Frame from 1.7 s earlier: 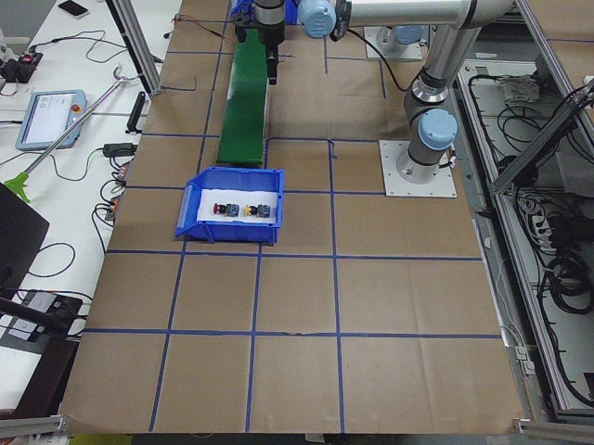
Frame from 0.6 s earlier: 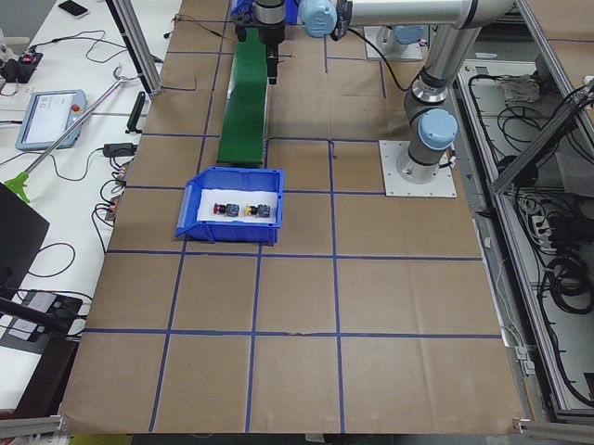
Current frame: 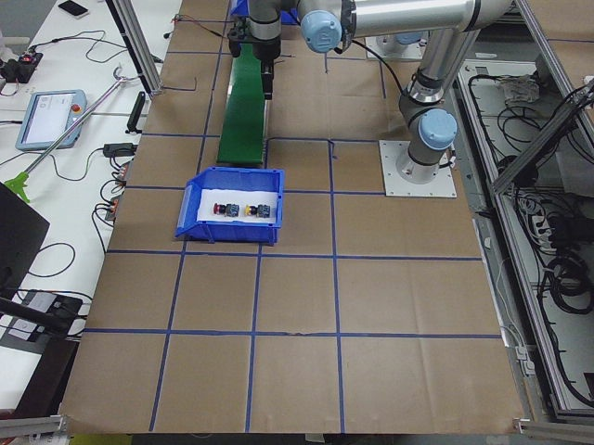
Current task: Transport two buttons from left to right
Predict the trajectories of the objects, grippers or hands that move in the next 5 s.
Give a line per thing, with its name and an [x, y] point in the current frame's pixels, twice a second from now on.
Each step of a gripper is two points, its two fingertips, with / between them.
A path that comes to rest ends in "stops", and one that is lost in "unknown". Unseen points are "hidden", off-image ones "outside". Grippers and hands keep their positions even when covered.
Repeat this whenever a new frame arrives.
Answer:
yellow push button: [257, 210] [257, 210] [257, 210] [257, 210] [257, 210] [257, 210] [257, 210] [257, 210] [253, 202] [248, 192] [243, 170]
robot's left gripper: [269, 98]/[269, 78] [267, 147]/[268, 123] [264, 189]/[267, 163] [257, 204]/[261, 179] [250, 215]/[254, 192] [250, 217]/[255, 194] [255, 220]/[259, 199] [255, 219]/[257, 204] [252, 218]/[253, 208] [245, 203]/[247, 192] [235, 177]/[238, 166]

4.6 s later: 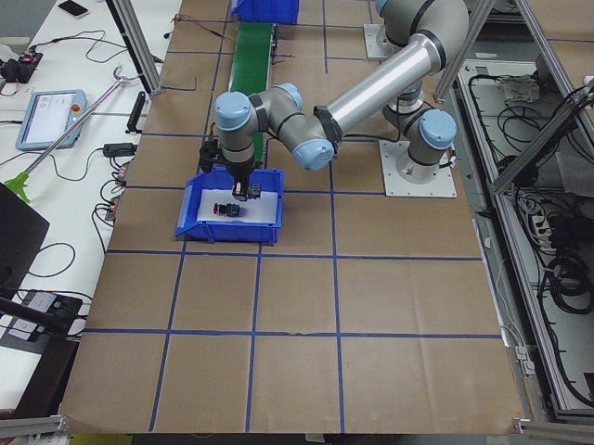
yellow push button: [248, 191] [242, 167] [235, 143] [231, 124] [238, 132] [241, 132] [241, 128] [241, 124] [242, 120] [242, 115] [243, 111]
robot's left gripper: [244, 199]/[246, 189] [233, 171]/[236, 160] [232, 132]/[233, 123] [229, 133]/[230, 125] [237, 142]/[238, 134] [236, 140]/[237, 125] [238, 127]/[239, 109] [233, 112]/[234, 92] [225, 135]/[229, 113] [228, 177]/[233, 152] [220, 197]/[226, 173]

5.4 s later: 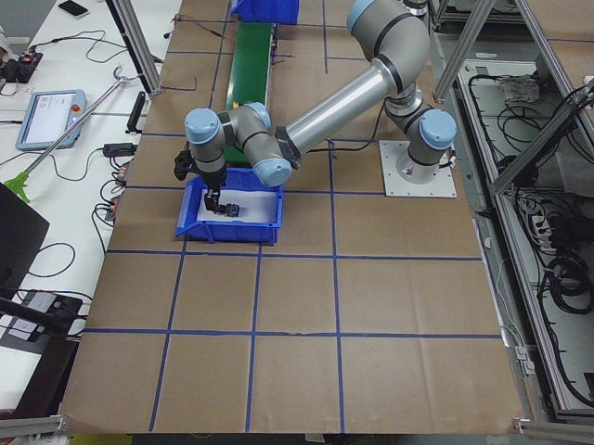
yellow push button: [244, 107] [244, 102] [244, 98] [245, 94] hidden hidden hidden [247, 78] hidden hidden hidden
red push button: [226, 210] [226, 210] [226, 208] [224, 204] [225, 192] [228, 174] [230, 152] [233, 127] [235, 130] [238, 138] [239, 137]
robot's left gripper: [217, 209]/[223, 186] [220, 219]/[226, 197] [222, 218]/[225, 203] [219, 211]/[221, 203] [221, 190]/[223, 182] [224, 177]/[226, 169] [224, 160]/[225, 152] [228, 132]/[229, 124] [233, 130]/[233, 123] [234, 141]/[235, 134] [236, 145]/[237, 134]

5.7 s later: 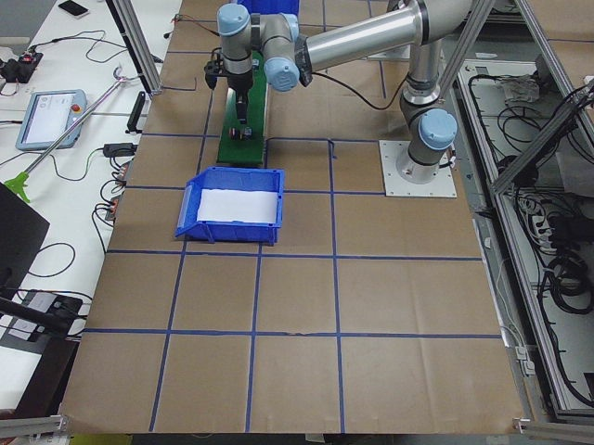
yellow push button: [249, 64] [249, 61] [250, 58] [250, 55] [250, 52] [251, 49] [251, 45] [251, 42] [251, 40] hidden hidden
red push button: [240, 133] [241, 129] [241, 124] [242, 120] [242, 116] [242, 112] [243, 109] [244, 105] [244, 101] [245, 97] [245, 93]
robot's left gripper: [245, 122]/[246, 103] [263, 98]/[264, 79] [273, 92]/[273, 73] stops
robot's right gripper: outside outside outside [261, 12]/[262, 1] [255, 20]/[256, 9] [249, 31]/[251, 20] [257, 44]/[258, 32] [252, 50]/[253, 38] [251, 51]/[253, 42] [251, 30]/[253, 25] outside

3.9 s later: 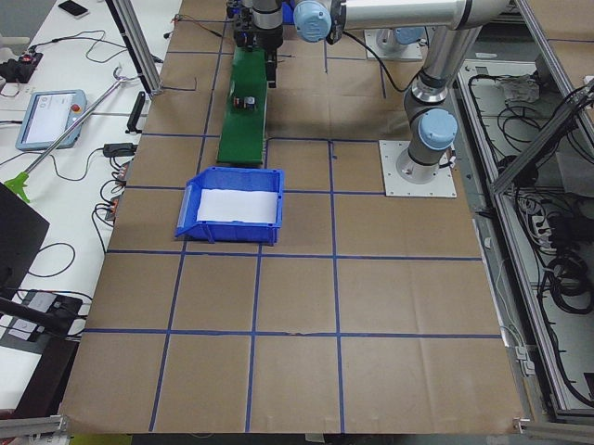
red push button: [244, 102] [244, 98] [245, 94] [245, 90] [246, 86] [246, 83] [247, 79] [247, 75] [248, 71] [248, 68] [249, 64]
robot's right gripper: [251, 52]/[253, 41] [252, 39]/[253, 34] outside outside outside [278, 1]/outside [282, 7]/[281, 3] [283, 9]/[282, 3] [280, 4]/outside outside outside

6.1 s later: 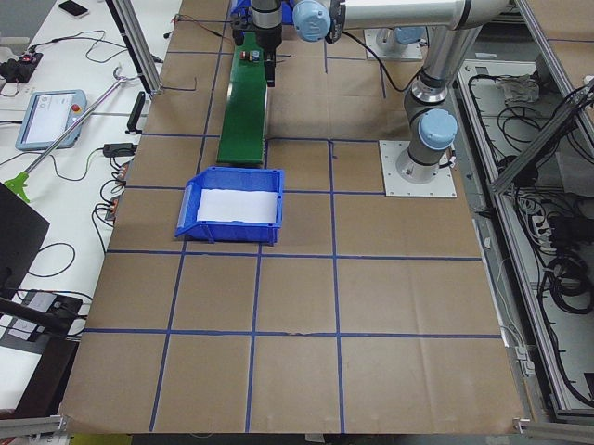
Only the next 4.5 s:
robot's right gripper: [253, 3]/outside [253, 15]/[255, 4] [248, 32]/[250, 21] [247, 46]/[249, 34] [252, 50]/[254, 40] [256, 36]/[257, 31] outside outside outside outside

